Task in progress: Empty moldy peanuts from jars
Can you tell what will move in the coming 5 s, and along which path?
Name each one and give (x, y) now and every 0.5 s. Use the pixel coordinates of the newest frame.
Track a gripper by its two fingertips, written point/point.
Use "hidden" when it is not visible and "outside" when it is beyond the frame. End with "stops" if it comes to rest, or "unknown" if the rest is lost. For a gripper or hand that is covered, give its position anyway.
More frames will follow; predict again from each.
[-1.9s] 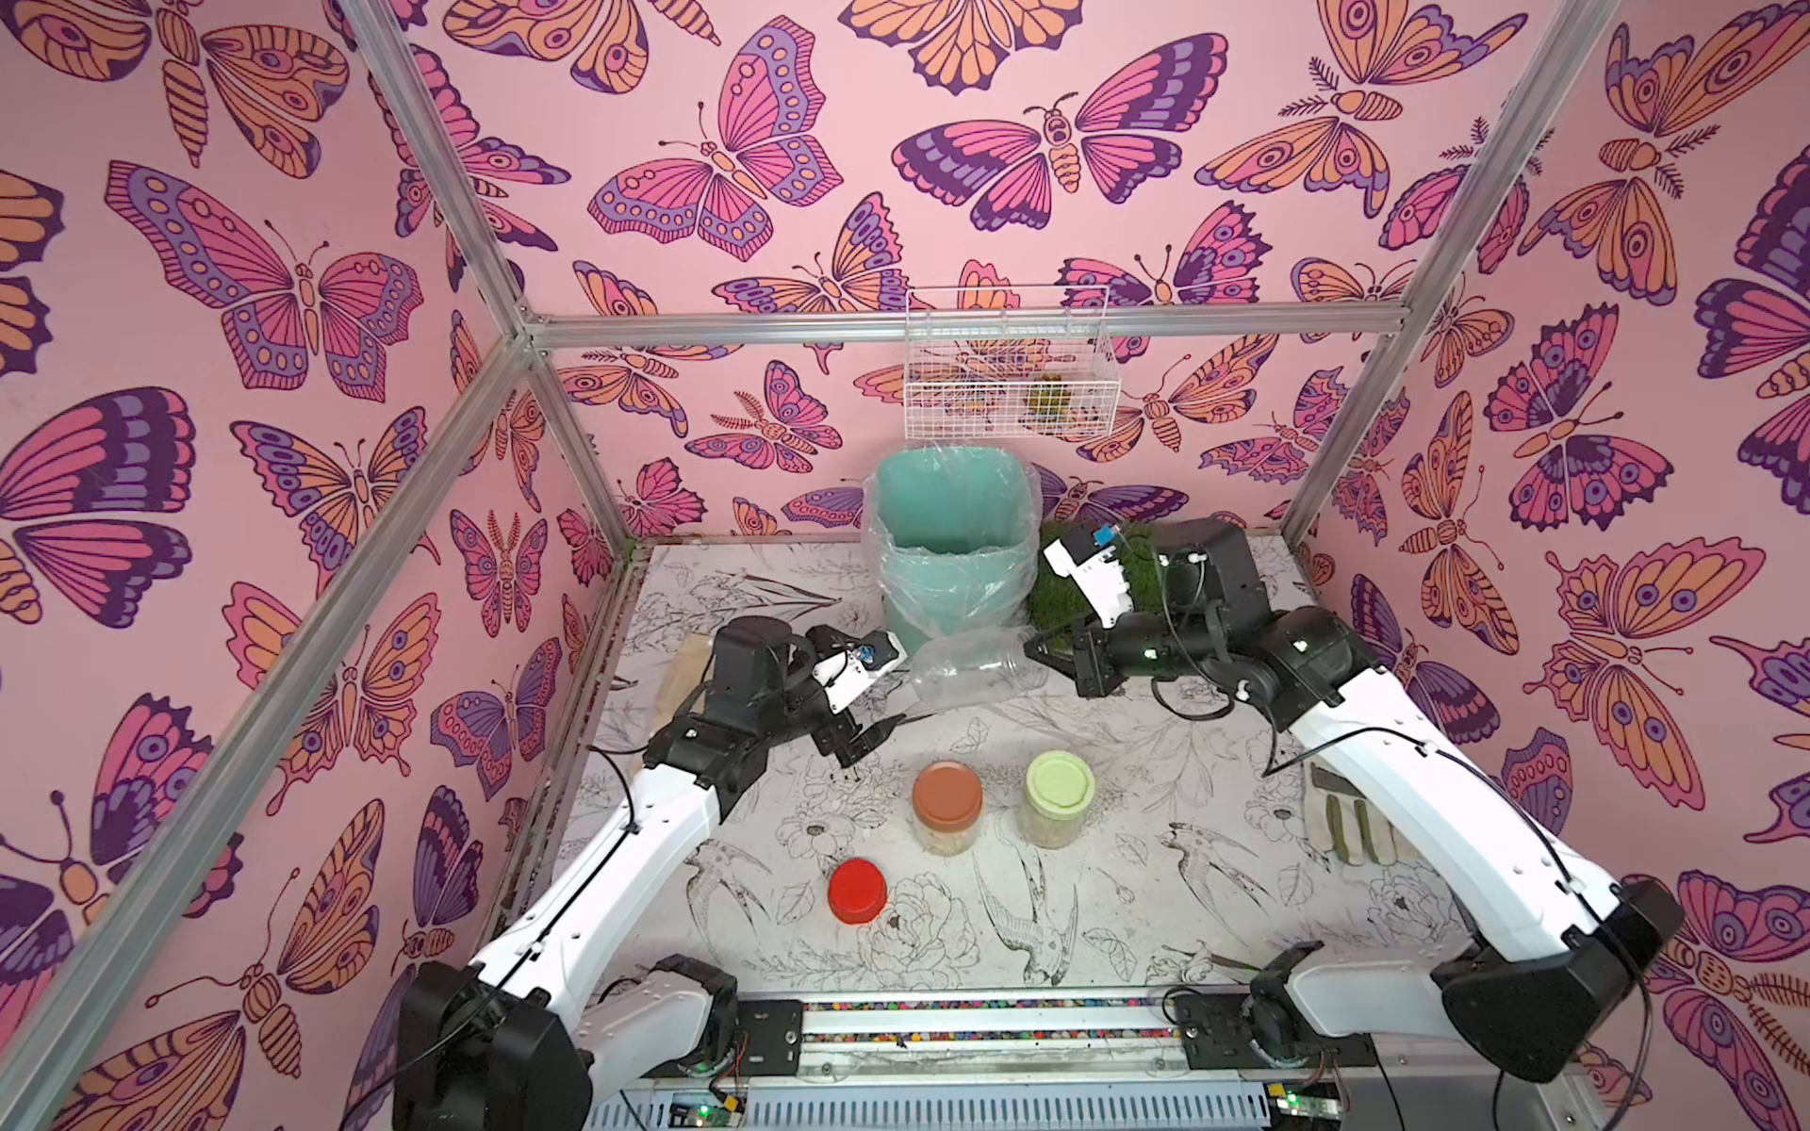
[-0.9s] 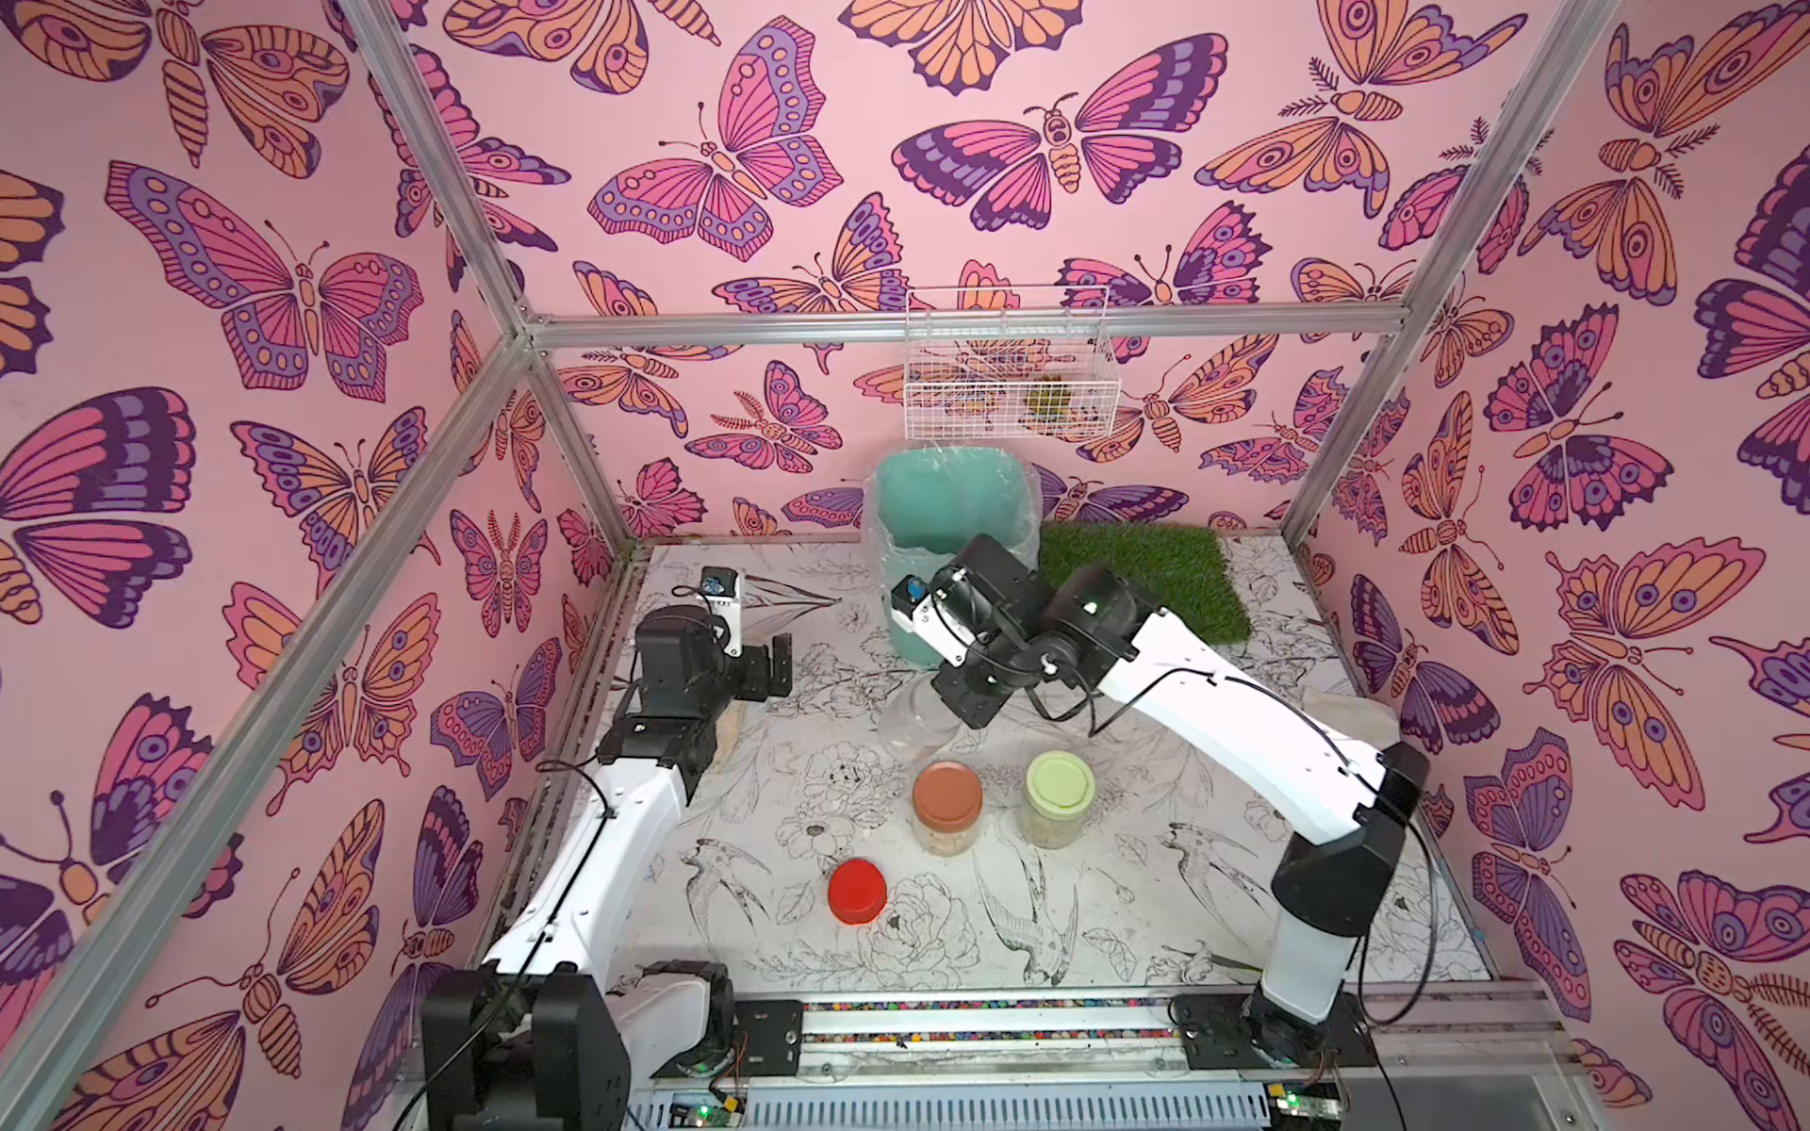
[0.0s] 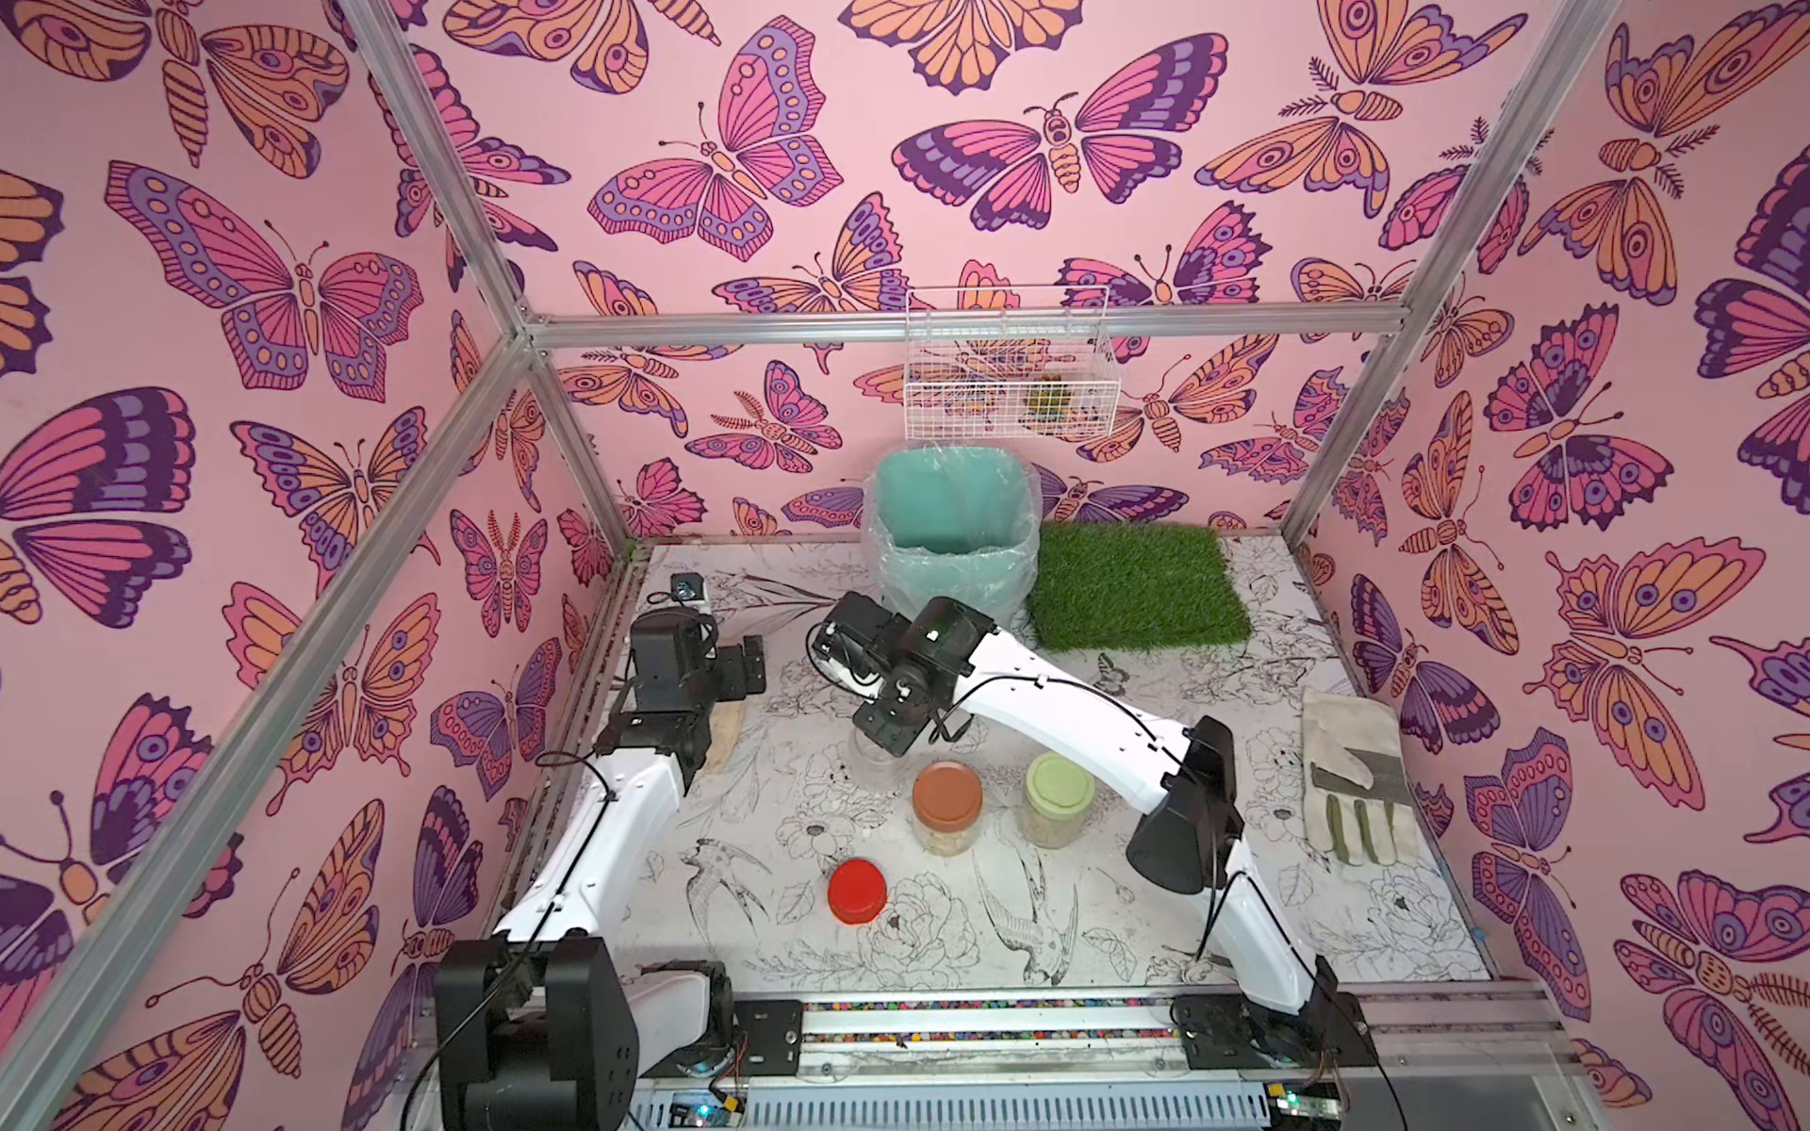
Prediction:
peanut jar with orange-brown lid: (947, 806) (947, 806) (947, 806) (947, 806) (947, 806) (947, 806) (947, 806) (947, 806) (947, 806) (947, 806) (956, 756)
robot's left gripper: (672, 649)/(749, 644) (672, 652)/(749, 648) (672, 654)/(749, 650) (672, 655)/(750, 651) (675, 654)/(752, 651) (678, 654)/(755, 651) (681, 653)/(757, 651) (681, 653)/(757, 651) (681, 653)/(757, 651) (685, 654)/(761, 652) (709, 634)/(784, 643)
robot's right gripper: (888, 720)/(889, 717) (876, 724)/(877, 722) (867, 726)/(878, 714) (861, 732)/(883, 709) (870, 724)/(912, 682) (925, 782)/(977, 723) (926, 817)/(979, 763) (924, 827)/(976, 775) (919, 827)/(969, 778) (921, 826)/(967, 781) (924, 793)/(971, 752)

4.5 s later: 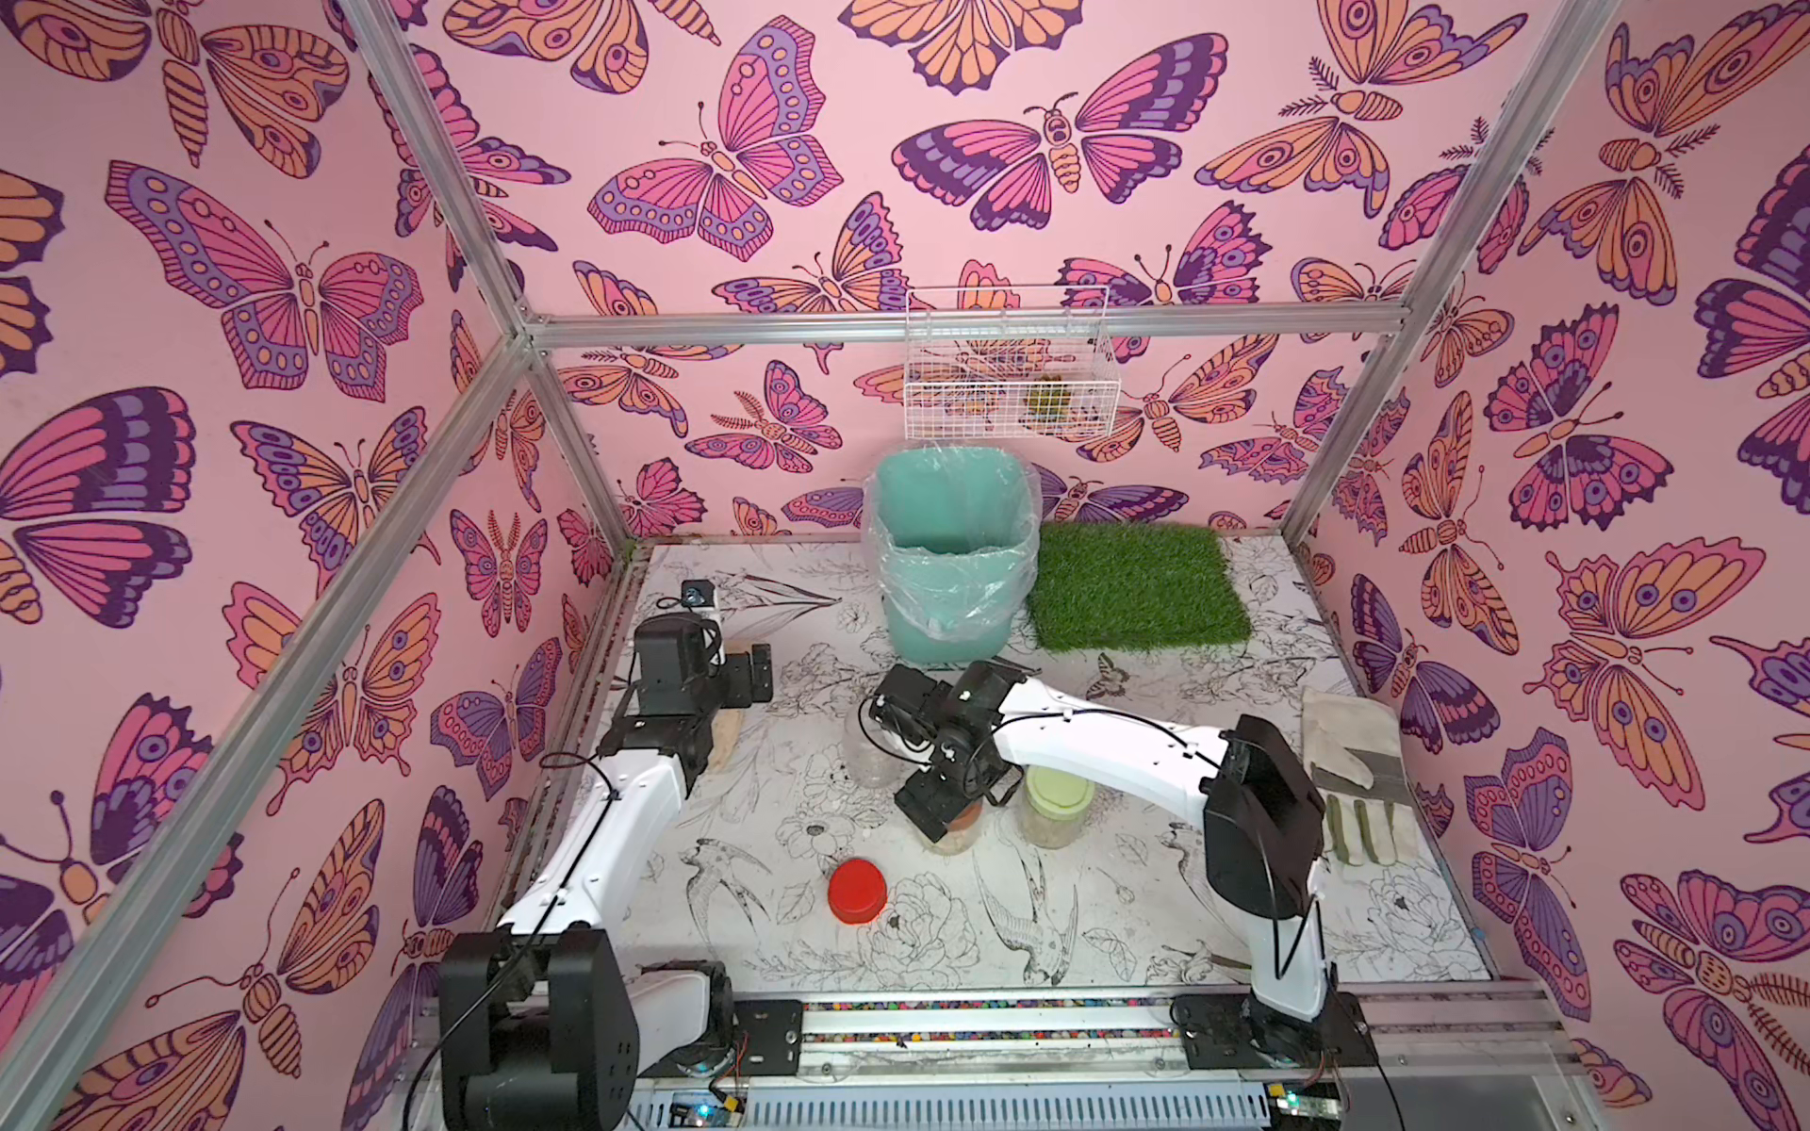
peanut jar with orange-brown lid: (947, 806) (956, 756) (959, 694) (948, 639) (936, 636) (934, 650) (933, 660) stops
robot's left gripper: (685, 654)/(761, 652) (709, 635)/(784, 643) (770, 623)/(836, 655) (858, 625)/(912, 681) (895, 632)/(945, 692) (911, 633)/(959, 696) stops
robot's right gripper: (921, 826)/(967, 781) (924, 793)/(971, 752) (961, 693)/(1011, 672) (947, 622)/(995, 611) (935, 629)/(979, 623) (922, 651)/(961, 645) stops

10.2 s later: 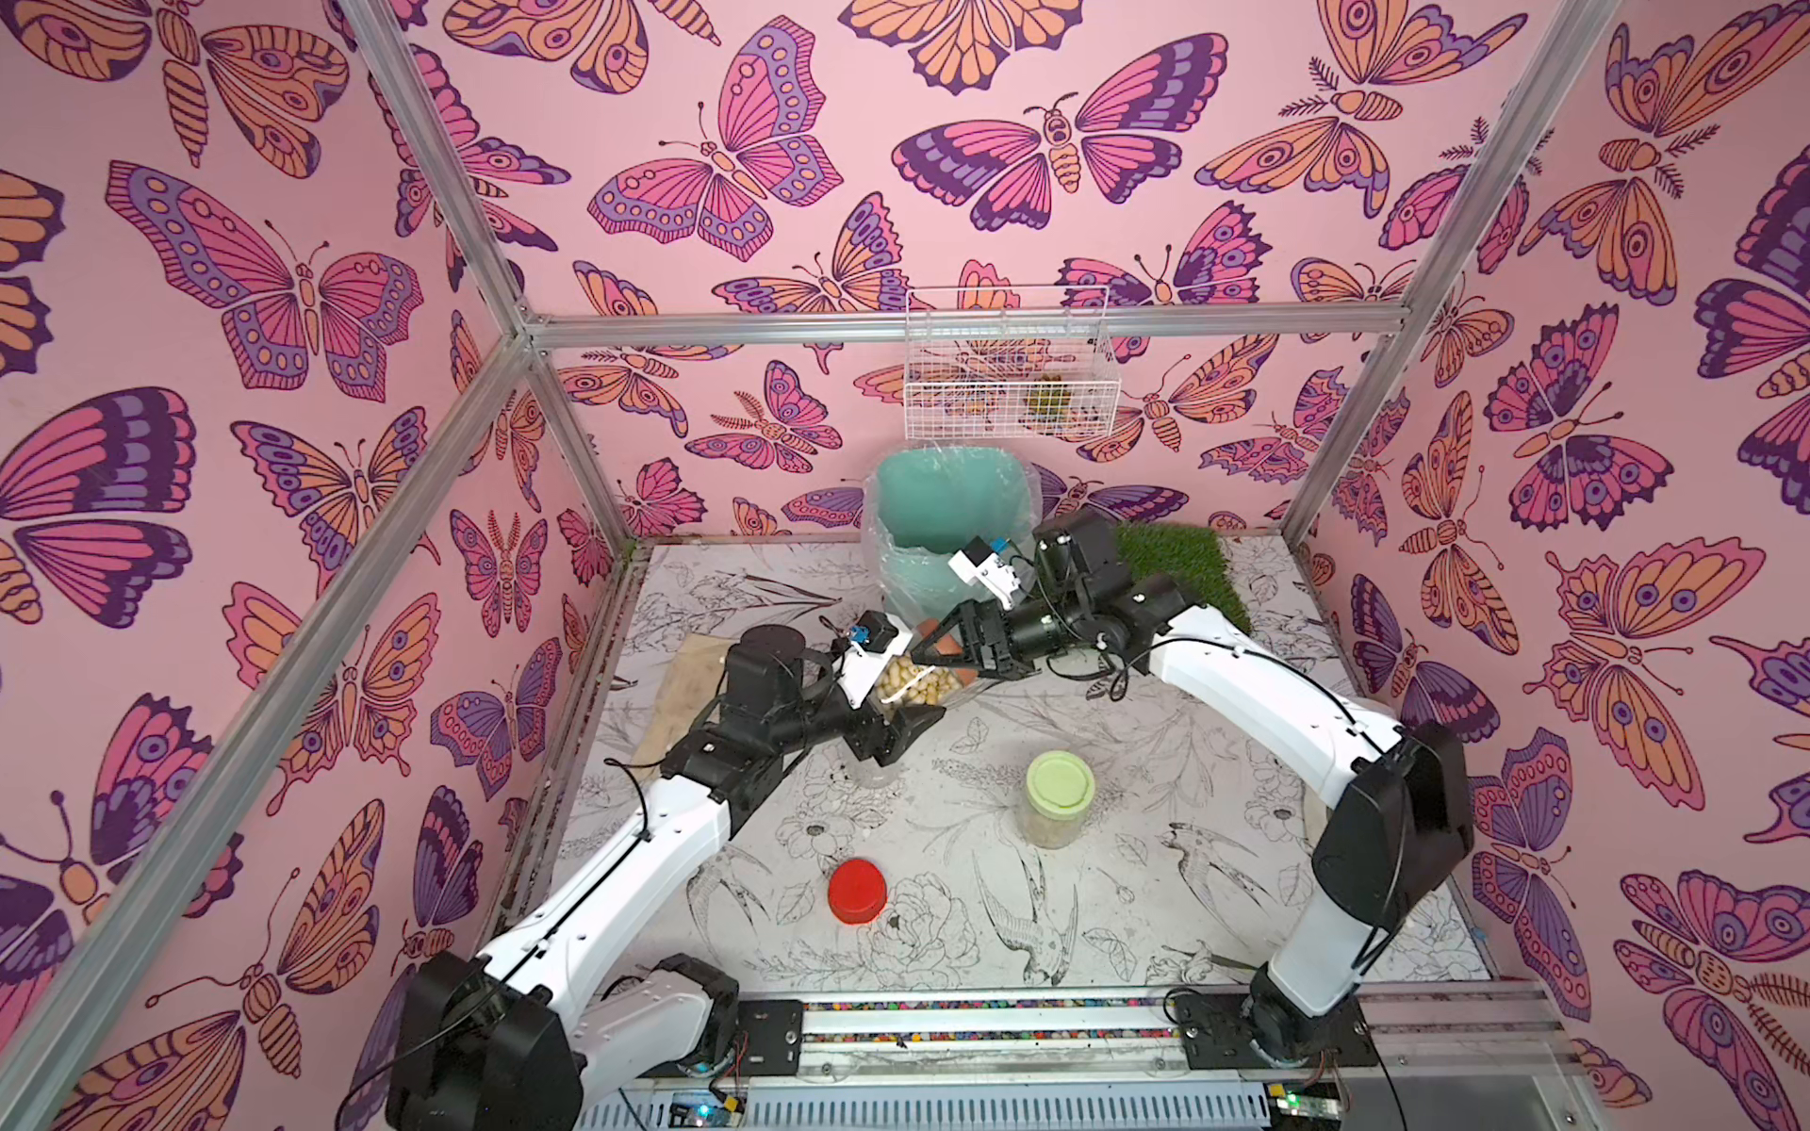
robot's right gripper: (913, 657)/(942, 666) (915, 655)/(941, 663) (916, 656)/(944, 662) (921, 658)/(953, 660) (917, 663)/(952, 663) (915, 661)/(950, 660) (918, 663)/(957, 660) (933, 665)/(973, 658) (924, 661)/(960, 658) (948, 652)/(957, 649) (958, 676)/(996, 681)

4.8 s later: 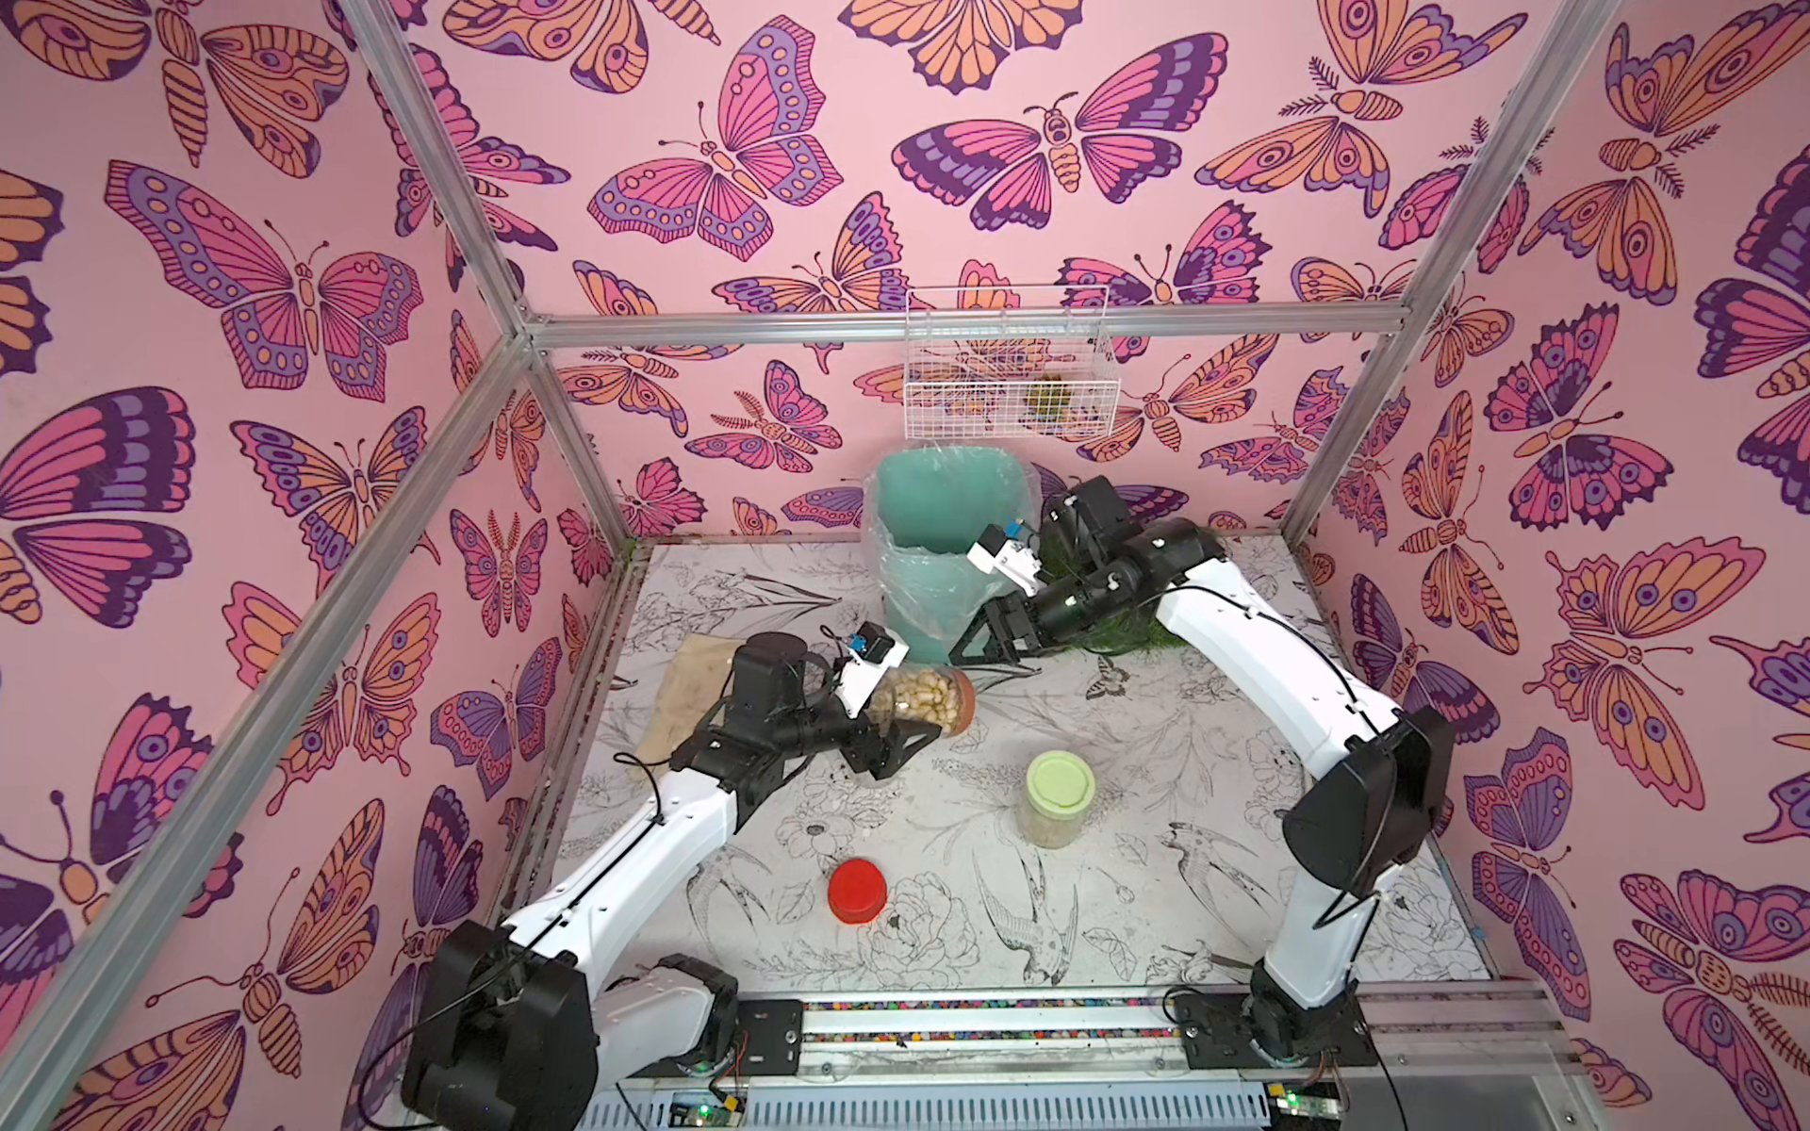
peanut jar with orange-brown lid: (919, 698) (914, 673) (911, 653) (905, 650) (902, 653) (902, 655) (902, 656) (893, 623) (886, 611) (881, 618) (879, 627)
robot's left gripper: (900, 682)/(938, 728) (891, 654)/(933, 700) (888, 631)/(934, 677) (884, 627)/(931, 671) (882, 632)/(929, 675) (881, 630)/(928, 673) (881, 632)/(928, 677) (859, 597)/(915, 639) (855, 586)/(913, 625) (853, 596)/(911, 632) (850, 610)/(906, 644)
robot's right gripper: (950, 656)/(981, 651) (952, 648)/(982, 665) (930, 634)/(948, 660) (914, 624)/(926, 655) (915, 634)/(928, 666) (914, 628)/(921, 664) (919, 633)/(936, 663) (948, 625)/(962, 665) (920, 613)/(925, 659) (886, 592)/(888, 640) (876, 602)/(889, 643)

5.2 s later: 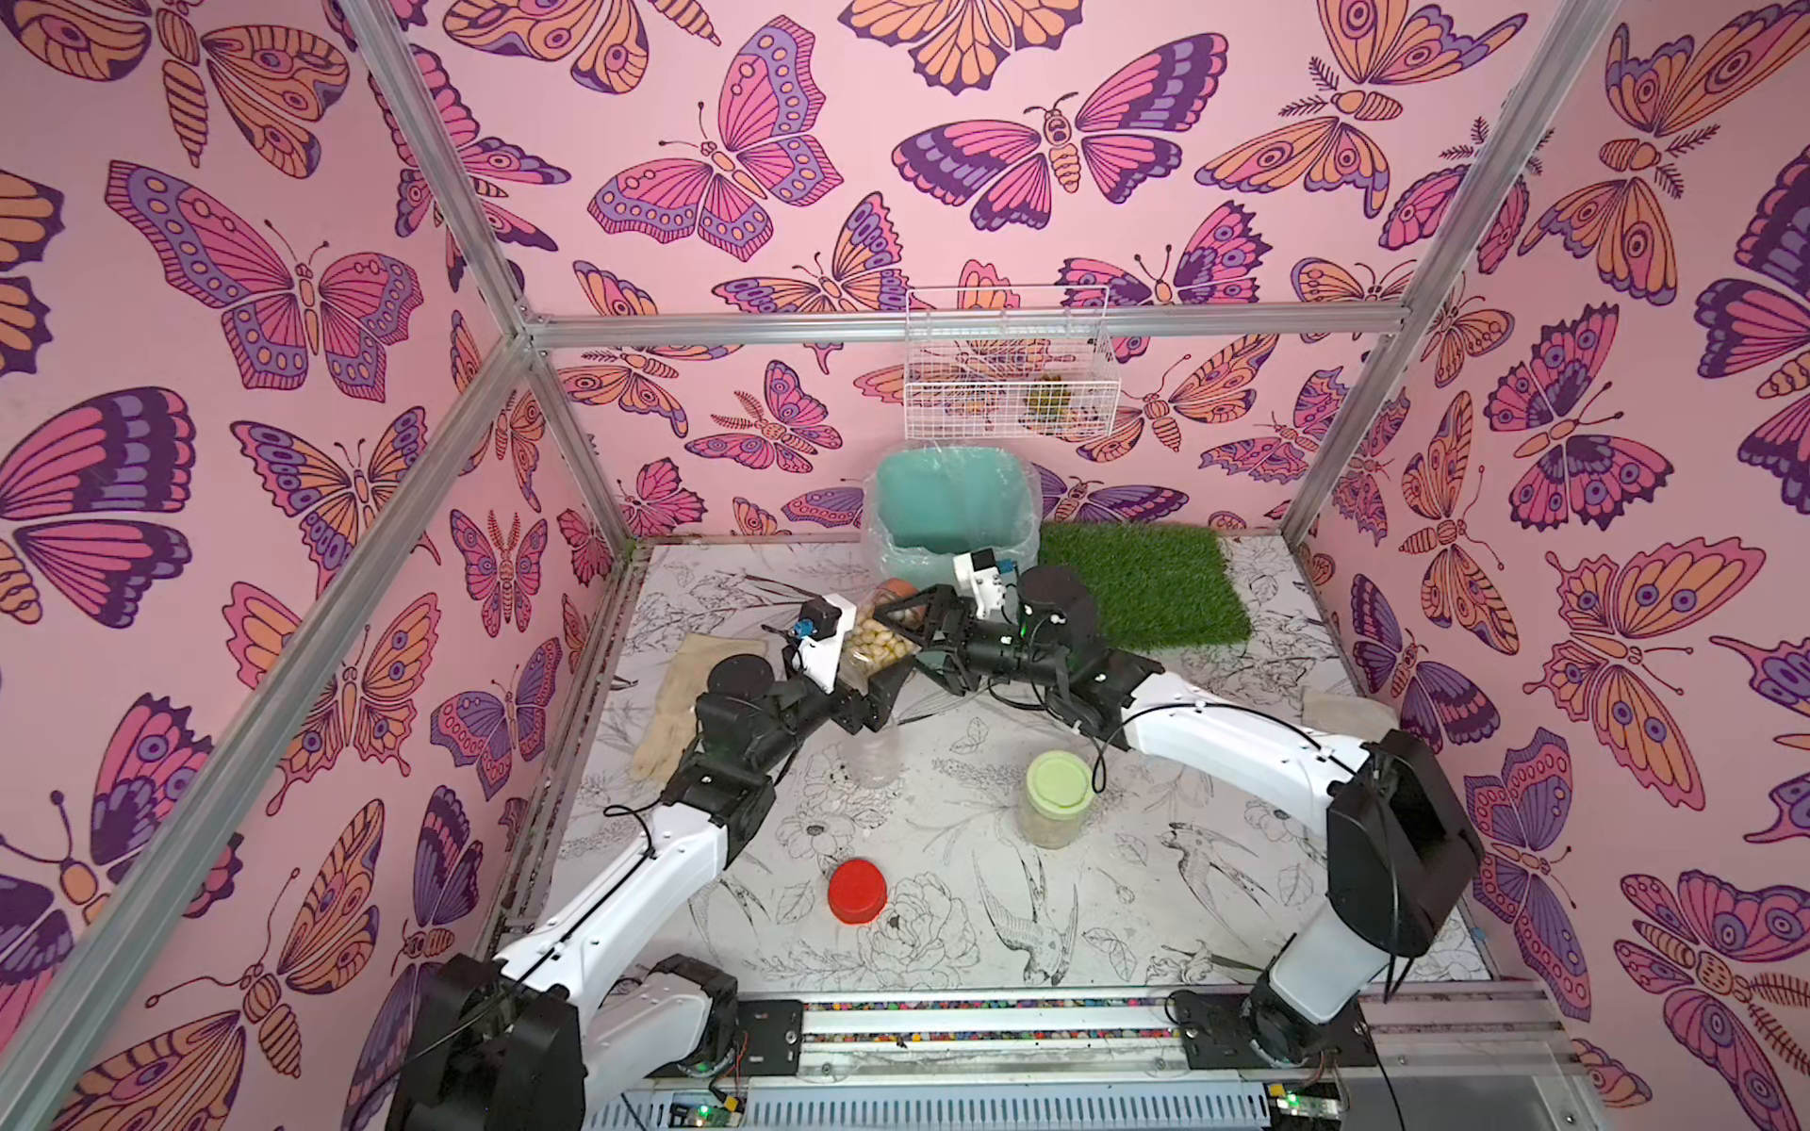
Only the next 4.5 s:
peanut jar with orange-brown lid: (879, 633) (885, 642) (887, 650) (889, 654) (892, 657) (899, 657) stops
robot's left gripper: (856, 620)/(911, 657) (867, 631)/(919, 670) (877, 639)/(927, 678) (874, 638)/(925, 676) (874, 643)/(926, 682) (870, 640)/(930, 688) (876, 648)/(933, 696) (883, 654)/(937, 699) stops
robot's right gripper: (877, 612)/(899, 648) (877, 629)/(913, 651) (879, 630)/(920, 649) (877, 629)/(915, 647) (881, 634)/(919, 649) (901, 634)/(943, 645) (901, 641)/(943, 647) (895, 653)/(935, 654) stops

